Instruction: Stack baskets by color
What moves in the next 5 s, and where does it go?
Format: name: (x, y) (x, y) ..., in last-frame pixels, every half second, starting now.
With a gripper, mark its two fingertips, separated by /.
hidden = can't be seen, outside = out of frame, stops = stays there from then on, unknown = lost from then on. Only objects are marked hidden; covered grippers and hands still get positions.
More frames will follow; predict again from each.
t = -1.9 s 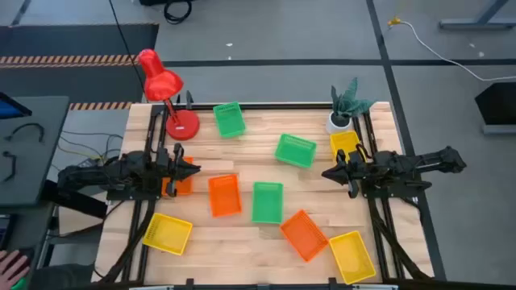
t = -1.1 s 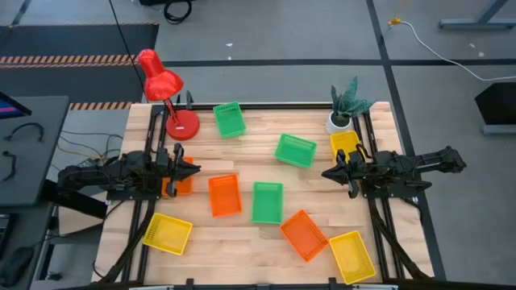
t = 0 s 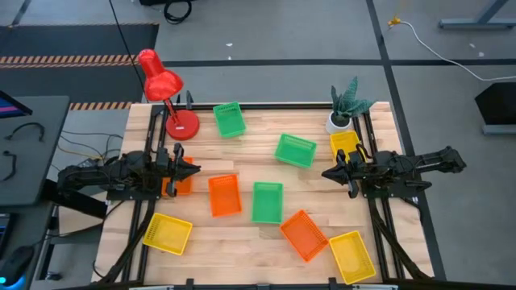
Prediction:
robot's right gripper: (322, 174)/(321, 174) (322, 174)/(321, 174) (322, 174)/(321, 174) (322, 174)/(321, 174) (337, 141)/(337, 141) (364, 119)/(364, 119) (344, 110)/(344, 110) (310, 130)/(310, 130) (322, 168)/(321, 162) (330, 157)/(336, 148) (329, 155)/(337, 150)

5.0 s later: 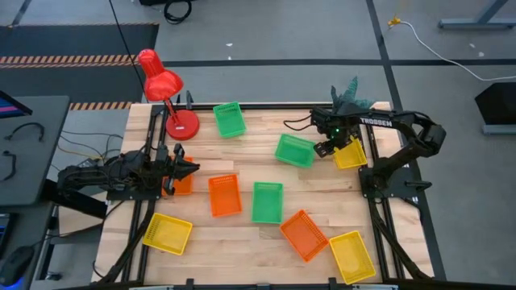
yellow plastic basket: (348, 150) (348, 150) (324, 139) (301, 130) (282, 124) (262, 117) (262, 122) (264, 122) (264, 122) (257, 125) (259, 121)
green plastic basket: (229, 120) (229, 120) (229, 120) (229, 120) (229, 120) (229, 120) (229, 120) (229, 120) (229, 120) (221, 123) (218, 124)
robot's left gripper: (199, 167)/(199, 168) (199, 166)/(199, 168) (199, 166)/(199, 168) (198, 165)/(198, 167) (196, 163)/(195, 165) (196, 162)/(195, 163) (196, 161)/(195, 162) stops
robot's right gripper: (329, 155)/(337, 150) (334, 154)/(337, 153) (331, 152)/(332, 152) (274, 130)/(274, 130) (267, 122)/(267, 121) (272, 126)/(272, 125) (273, 131)/(271, 126) (250, 127)/(254, 122) (252, 137)/(256, 131) (259, 138)/(259, 137) (269, 134)/(269, 133)

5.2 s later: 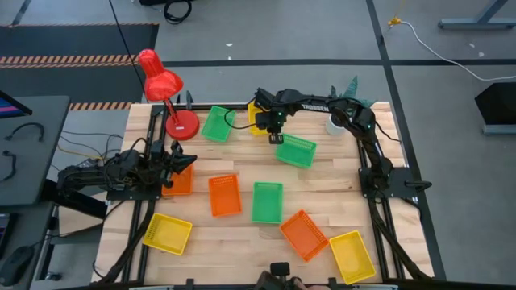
robot's left gripper: (196, 158)/(196, 158) (196, 157)/(196, 158) (197, 157)/(197, 157) (197, 157)/(197, 157) (197, 157)/(197, 157) (196, 149)/(196, 150) (195, 146)/(195, 147) (195, 144)/(195, 144) (206, 140)/(206, 140) (210, 126)/(210, 126) (206, 130)/(206, 131)
robot's right gripper: (268, 133)/(268, 133) (268, 129)/(268, 123) (267, 135)/(267, 129) (260, 131)/(260, 131) (258, 129)/(257, 128) (274, 112)/(277, 108) (277, 123)/(281, 121) (272, 119)/(276, 116) (276, 113)/(279, 110) (303, 179)/(303, 175) (312, 224)/(318, 216)

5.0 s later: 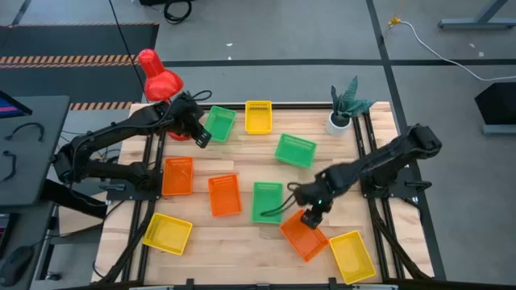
orange plastic basket: (304, 235) (304, 235) (302, 197) (288, 129) (285, 111) (284, 116) stops
robot's left gripper: (206, 130)/(206, 131) (206, 130)/(206, 131) (205, 132)/(205, 132) (205, 131)/(206, 131) (205, 131)/(206, 131) (207, 129)/(207, 130) (202, 123)/(202, 123) (202, 122)/(206, 124) (206, 134)/(213, 138) (212, 150)/(220, 151) (226, 139)/(233, 141)
robot's right gripper: (312, 224)/(318, 216) (308, 229)/(309, 227) (309, 198)/(309, 198) (294, 120)/(294, 120) (294, 111)/(294, 111) (291, 114)/(293, 114) (289, 97)/(295, 96) (278, 102)/(284, 99) (276, 109)/(280, 103) (284, 100)/(287, 94) (290, 85)/(293, 80)

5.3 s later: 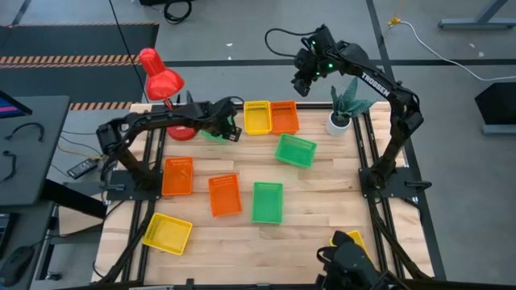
green plastic basket: (218, 124) (219, 124) (223, 120) (229, 118) stops
robot's left gripper: (223, 131)/(230, 133) (226, 131)/(232, 133) (238, 122)/(238, 122) (240, 114)/(242, 114) (242, 111)/(248, 110) (248, 99)/(253, 101) (239, 130)/(243, 133) (230, 147)/(234, 151) (224, 165)/(227, 169) (219, 180)/(222, 185) (212, 193)/(214, 198)
robot's right gripper: (291, 83)/(293, 77) (291, 82)/(294, 76) (292, 81)/(295, 75) (293, 80)/(296, 75) (294, 82)/(297, 77) (293, 102)/(295, 98) (290, 130)/(291, 126) (292, 149)/(292, 144) (295, 166)/(297, 160) (306, 205)/(306, 199) (276, 231)/(273, 218)

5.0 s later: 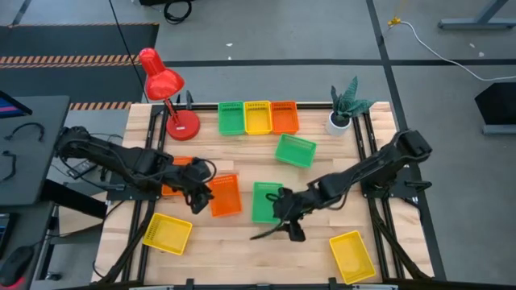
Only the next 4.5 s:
green plastic basket: (268, 202) (268, 201) (263, 191) (261, 175) (260, 168) (257, 166) (247, 154) (233, 122) (233, 115) (232, 115)
robot's left gripper: (212, 193)/(214, 198) (210, 194)/(212, 199) (226, 180)/(227, 186) (254, 167)/(253, 180) (258, 173)/(257, 182) (256, 175)/(256, 176) (243, 170)/(243, 171) (228, 129)/(228, 130) (231, 126)/(231, 128) (227, 122)/(227, 128)
robot's right gripper: (276, 231)/(273, 218) (276, 226)/(275, 220) (271, 201)/(271, 200) (268, 180)/(268, 180) (267, 180)/(267, 180) (265, 178)/(265, 177) (255, 166)/(256, 160) (281, 140)/(284, 133) stops

